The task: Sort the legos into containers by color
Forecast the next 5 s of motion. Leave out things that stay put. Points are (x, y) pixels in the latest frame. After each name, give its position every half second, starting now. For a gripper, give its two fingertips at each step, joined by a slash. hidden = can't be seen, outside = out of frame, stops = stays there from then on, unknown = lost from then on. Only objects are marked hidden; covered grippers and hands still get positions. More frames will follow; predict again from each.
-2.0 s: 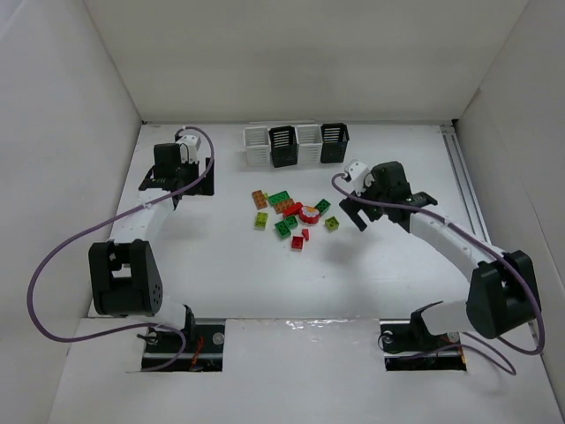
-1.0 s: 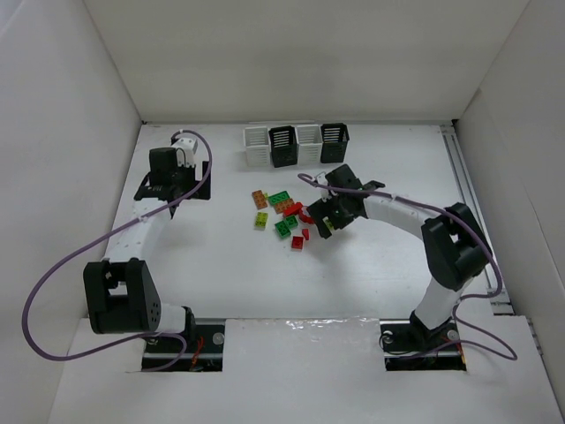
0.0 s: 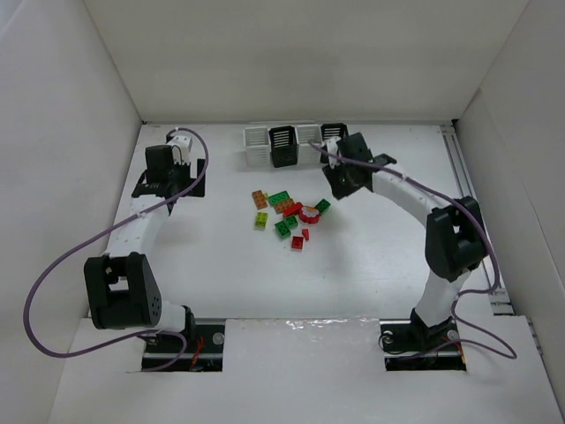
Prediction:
robot's left gripper: (169, 182)/(200, 185) (160, 175)/(193, 177) (152, 172)/(186, 175) (153, 172)/(187, 175) (180, 182)/(212, 189) (161, 186)/(195, 187) (161, 190)/(194, 191) (162, 193)/(195, 194) stops
robot's right gripper: (336, 193)/(344, 189) (332, 104)/(341, 101) (337, 123)/(345, 120) (329, 127)/(343, 123) (311, 147)/(324, 139) (277, 230)/(276, 215) (268, 234)/(264, 216) (262, 223)/(264, 203) (261, 231)/(263, 210) (260, 229)/(263, 208) (259, 228)/(260, 216)

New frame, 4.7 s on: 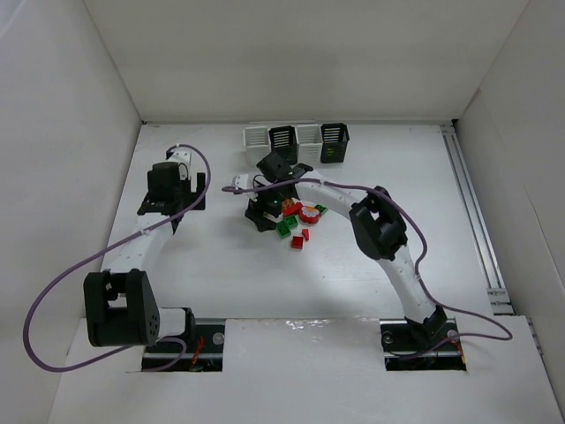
robot's left gripper: (164, 196)/(197, 198) (165, 195)/(198, 196) (167, 187)/(200, 189) (166, 177)/(200, 180) (173, 179)/(206, 183) (175, 178)/(207, 183) (175, 178)/(208, 183) (175, 179)/(208, 184) (174, 179)/(207, 184) (175, 179)/(207, 185) (236, 183)/(257, 194)
robot's right gripper: (260, 231)/(263, 210) (259, 228)/(261, 215) (301, 147)/(310, 137) (335, 127)/(347, 122) (333, 126)/(351, 120) (314, 148)/(321, 141) (274, 196)/(275, 180) (271, 200)/(269, 185) (263, 198)/(262, 184) (264, 198)/(262, 186) (289, 165)/(294, 147)

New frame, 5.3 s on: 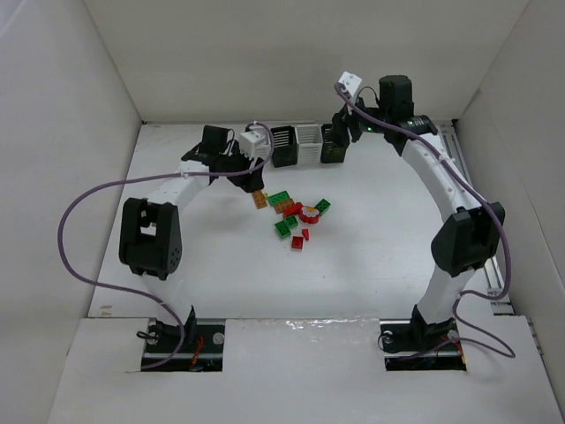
tiny lime green piece: (266, 195) (266, 195) hidden hidden hidden hidden hidden hidden (313, 133) (324, 127) (330, 125)
robot's left gripper: (252, 175)/(264, 186) (254, 177)/(262, 191) (267, 182)/(272, 196) (264, 187)/(270, 201) (263, 189)/(267, 199) (266, 193)/(267, 197) (268, 192)/(269, 195) (270, 160)/(272, 164) (308, 134)/(310, 137) (321, 129)/(324, 133) (327, 124)/(329, 127)
robot's right gripper: (322, 137)/(331, 121) (326, 149)/(335, 135) (332, 147)/(343, 133) (337, 145)/(348, 131) (337, 145)/(348, 131) (337, 145)/(348, 131) (336, 146)/(347, 132) (337, 146)/(349, 133) (369, 136)/(384, 130) (375, 138)/(391, 133) (375, 138)/(391, 133)

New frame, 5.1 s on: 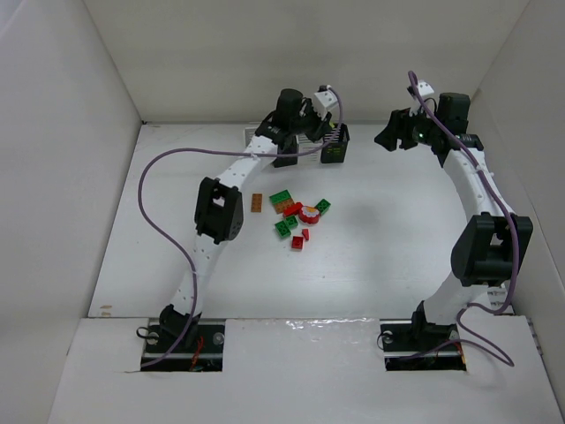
dark green brick: (322, 207) (322, 207) (322, 207) (322, 207) hidden (322, 207) (322, 207) (321, 185) (315, 135) (306, 120) (307, 131)
robot's left gripper: (330, 125)/(332, 128) (332, 123)/(337, 129) (314, 111)/(329, 124) (203, 85)/(237, 96) (178, 136)/(212, 143) (174, 142)/(209, 149) (177, 143)/(211, 150) (183, 140)/(215, 148) (191, 133)/(222, 140) (189, 128)/(221, 135) (193, 129)/(224, 135)
robot's right gripper: (375, 138)/(391, 133) (379, 138)/(395, 133) (371, 145)/(384, 138) (322, 209)/(319, 189) (332, 213)/(320, 194) (334, 215)/(321, 197) (331, 216)/(320, 201) (328, 207)/(324, 199) (316, 141)/(319, 131) (305, 128)/(310, 121) (303, 133)/(310, 125)

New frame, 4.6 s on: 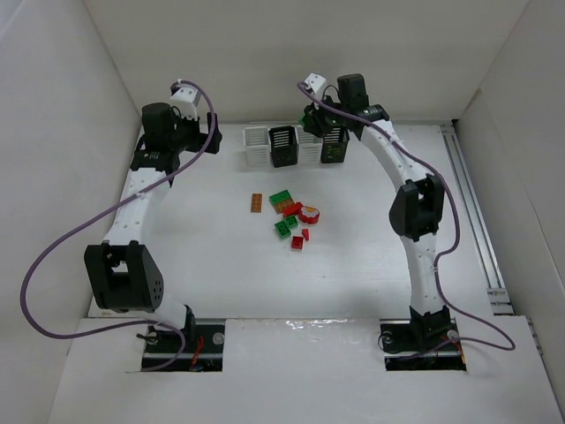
dark green brick: (305, 121) (308, 134) hidden hidden hidden hidden hidden hidden hidden hidden hidden
dark green flat plate: (280, 197) (280, 197) (280, 197) (280, 197) (280, 197) (279, 197) (276, 197) (271, 200) (267, 202) (268, 203) (280, 181)
robot's left gripper: (190, 128)/(221, 135) (196, 129)/(227, 137) (247, 164)/(265, 179) (274, 188)/(281, 195) (282, 182)/(292, 192) (280, 187)/(292, 196) (274, 187)/(286, 195) (266, 187)/(278, 194) (266, 191)/(279, 199) (264, 196)/(274, 202) (282, 187)/(288, 192)
robot's right gripper: (304, 129)/(309, 122) (302, 132)/(312, 121) (313, 123)/(328, 112) (366, 98)/(386, 89) (365, 107)/(384, 97) (365, 107)/(384, 98) (364, 108)/(383, 98) (363, 111)/(381, 101) (362, 111)/(380, 102) stops

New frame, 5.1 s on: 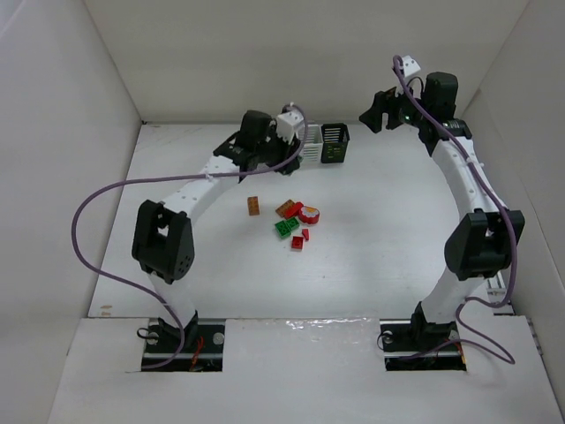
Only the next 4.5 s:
dark green flat plate: (287, 168) (304, 148) (312, 129) (314, 129) hidden hidden hidden hidden hidden hidden
robot's left gripper: (292, 160)/(299, 165) (307, 141)/(313, 144) (311, 123)/(318, 126) (312, 123)/(318, 127) (298, 114)/(315, 123) (270, 163)/(277, 173) (279, 227)/(283, 245) (277, 220)/(287, 245) (277, 214)/(289, 236) (283, 220)/(290, 238)
robot's right gripper: (360, 116)/(378, 107) (370, 116)/(390, 107) (371, 118)/(392, 110) (371, 118)/(393, 110) (366, 126)/(385, 115) (340, 160)/(353, 146) (340, 161)/(354, 148) (341, 161)/(356, 147) (346, 159)/(361, 146) (349, 158)/(363, 146)

